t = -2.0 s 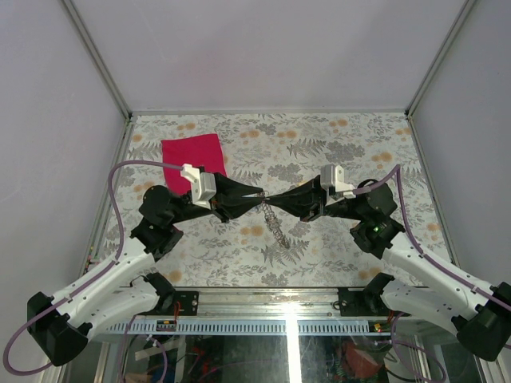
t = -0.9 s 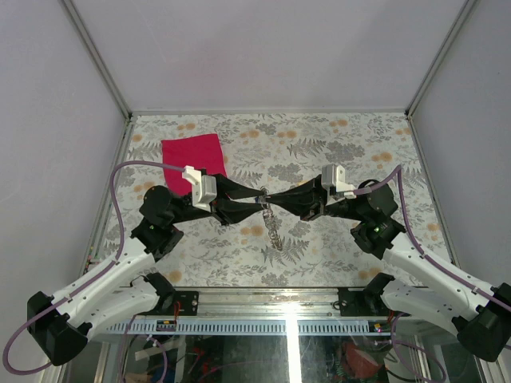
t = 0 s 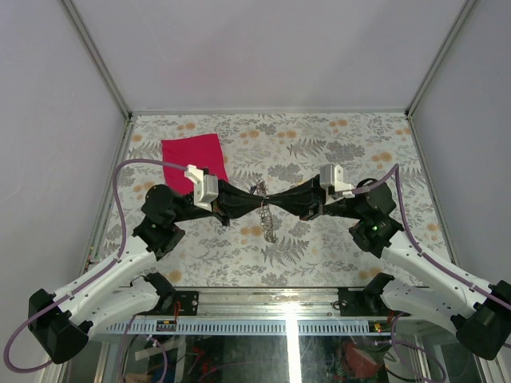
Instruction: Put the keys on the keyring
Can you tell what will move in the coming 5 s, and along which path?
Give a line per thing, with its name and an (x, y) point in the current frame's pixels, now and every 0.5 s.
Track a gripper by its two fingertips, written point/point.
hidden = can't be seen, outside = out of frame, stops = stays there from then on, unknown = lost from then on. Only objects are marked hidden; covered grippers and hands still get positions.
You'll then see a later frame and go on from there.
metal ring plate with many keyrings: (266, 211) (273, 227) (274, 231) (268, 220) (264, 200) (274, 215) (272, 225) (270, 227) stops
key with blue tag: (253, 190) (263, 211) hidden hidden (253, 176) (255, 202) hidden hidden (260, 212) hidden hidden
robot's left gripper: (269, 201)/(269, 201) (268, 204)/(268, 204) (267, 210)/(267, 210) (266, 205)/(266, 205) (266, 185)/(266, 185) (268, 190)/(268, 190) (270, 201)/(270, 201) (269, 202)/(269, 202) (269, 200)/(269, 200) stops
robot's right gripper: (266, 198)/(266, 198) (274, 209)/(275, 195) (276, 208)/(277, 199) (275, 202)/(276, 194) (278, 198)/(280, 191) (280, 198)/(283, 189) (278, 199)/(279, 189) (275, 200)/(275, 191) (271, 201)/(271, 194) (270, 199)/(270, 197) (269, 198)/(269, 198)

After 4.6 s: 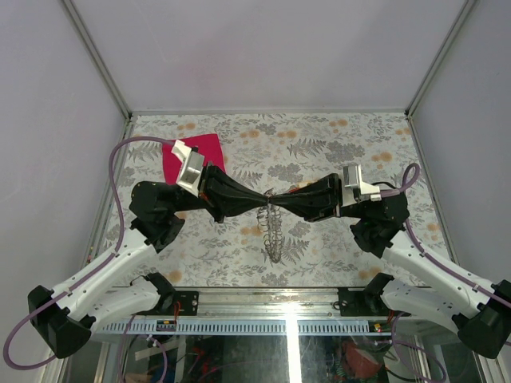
metal ring plate with many keyrings: (271, 226) (265, 225) (272, 225) (276, 223) (270, 216) (268, 215) (263, 212) stops
key with blue tag: hidden hidden (263, 207) (261, 204) (259, 197) (264, 192) (266, 188) (265, 187) hidden hidden hidden
robot's left gripper: (269, 200)/(269, 200) (266, 197)/(266, 203) (261, 197)/(262, 204) (260, 196)/(261, 204) (255, 191)/(256, 199) (253, 185)/(253, 194) (258, 180)/(258, 190) (261, 178)/(260, 189) (264, 178)/(263, 188) (264, 186)/(264, 186) (261, 189)/(261, 189)
robot's right gripper: (270, 198)/(270, 198) (268, 198)/(268, 198) (277, 204)/(277, 204) (277, 204)/(277, 204) (271, 195)/(271, 195) (278, 189)/(278, 189) (275, 186)/(275, 186) (270, 187)/(270, 187) (269, 188)/(269, 188) (268, 187)/(268, 185) (281, 201)/(282, 188)

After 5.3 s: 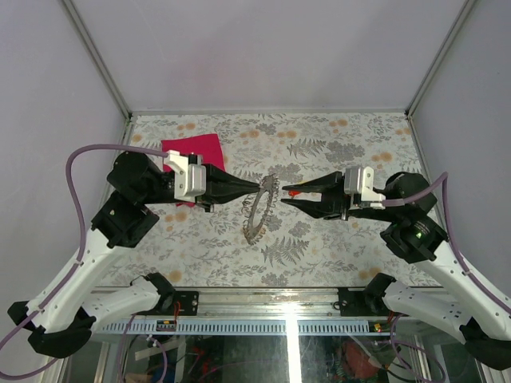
metal ring plate with many keyrings: (260, 209) (256, 208) (260, 212) (258, 210) (258, 208) (259, 207) (258, 205) (259, 206) (264, 203) (271, 190) (285, 181)
key with blue tag: hidden hidden hidden hidden hidden hidden (249, 183) (252, 185) (259, 186) (269, 171) hidden
robot's left gripper: (261, 188)/(261, 188) (258, 195)/(258, 195) (258, 200)/(258, 200) (258, 195)/(258, 195) (258, 193)/(258, 193) (259, 193)/(259, 193) (259, 193)/(259, 193) (258, 191)/(258, 192) (242, 181)/(247, 203) (232, 166)/(248, 188) (236, 162)/(260, 180)
robot's right gripper: (281, 198)/(283, 187) (282, 192)/(283, 184) (279, 197)/(281, 188) (269, 202)/(269, 192) (263, 196)/(265, 184) (257, 196)/(258, 187) (257, 193)/(258, 187) (257, 189)/(257, 189) (262, 187)/(262, 187) (276, 164)/(276, 164) (291, 155)/(291, 155)

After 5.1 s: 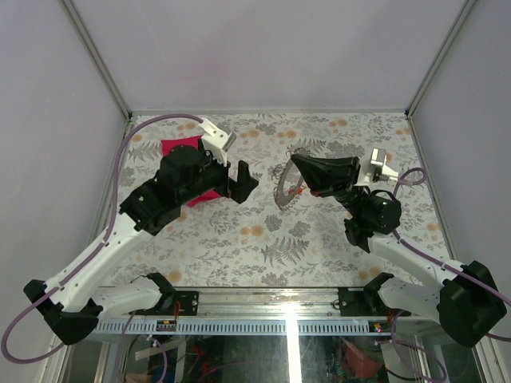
metal ring plate with many keyrings: (289, 180) (281, 181) (284, 178) (285, 187) (286, 191) (288, 196) (278, 193) (272, 199) (273, 200) (274, 196) (271, 200)
key with blue tag: hidden (292, 171) hidden hidden hidden (276, 177) (275, 172) (278, 180) (274, 181) (264, 180) (259, 183)
robot's left gripper: (233, 166)/(259, 181) (227, 168)/(255, 178) (233, 161)/(259, 174) (238, 145)/(261, 167) (243, 144)/(257, 175) (256, 149)/(262, 171) (261, 155)/(263, 170) (266, 158)/(268, 171) (270, 163)/(270, 169) (271, 169)/(271, 169) (272, 171)/(272, 171)
robot's right gripper: (295, 154)/(295, 154) (298, 153)/(298, 153) (296, 156)/(296, 156) (295, 161)/(295, 161) (294, 163)/(294, 163) (294, 162)/(294, 162) (287, 162)/(287, 162) (279, 166)/(279, 166) (276, 167)/(276, 167) (275, 167)/(275, 167) (282, 180)/(284, 169)

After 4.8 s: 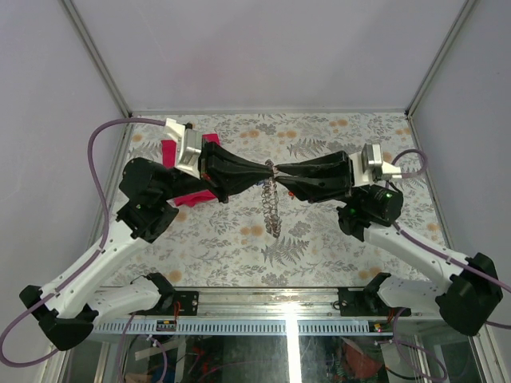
metal ring plate with many keyrings: (271, 199) (271, 200) (267, 200) (264, 208) (262, 215) (260, 222) (263, 218) (269, 221) (269, 223) (272, 224) (274, 224)
key with blue tag: (260, 182) (257, 185) hidden hidden hidden hidden (270, 204) (268, 202) (268, 207) (269, 214) (270, 221)
robot's left gripper: (272, 169)/(272, 169) (271, 173)/(271, 173) (267, 182)/(267, 182) (266, 203)/(266, 203) (265, 204)/(265, 204) (262, 200)/(263, 206) (249, 192)/(253, 206) (256, 184)/(260, 199) (267, 193)/(270, 205) (274, 199)/(275, 205) (276, 204)/(276, 204)
robot's right gripper: (277, 175)/(277, 165) (281, 181)/(284, 169) (275, 197)/(277, 186) (268, 205)/(269, 194) (264, 204)/(264, 203) (263, 205)/(263, 205) (265, 196)/(265, 196) (274, 197)/(274, 197) stops

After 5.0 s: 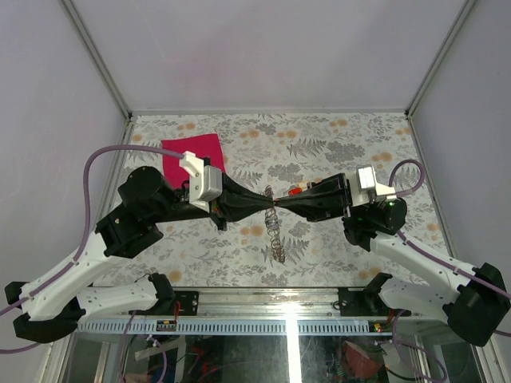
key with blue tag: (270, 221) (271, 219) (277, 218) (272, 220) (272, 220) (273, 219) (272, 220) (269, 210) hidden (260, 205) hidden
robot's left gripper: (276, 204)/(276, 204) (278, 204)/(278, 204) (278, 204)/(278, 204) (278, 204)/(278, 204) (278, 202)/(279, 206) (278, 199)/(279, 205) (279, 199)/(280, 205) (281, 202)/(281, 202) (280, 197)/(280, 197) (278, 192)/(278, 192) (278, 196)/(278, 196)
robot's right gripper: (276, 201)/(276, 201) (279, 203)/(279, 199) (279, 203)/(279, 199) (281, 201)/(281, 200) (279, 200)/(279, 200) (280, 200)/(280, 200) (281, 200)/(281, 200) (281, 200)/(281, 200) (290, 203)/(292, 188) (296, 170)/(305, 160) (298, 181)/(309, 178)

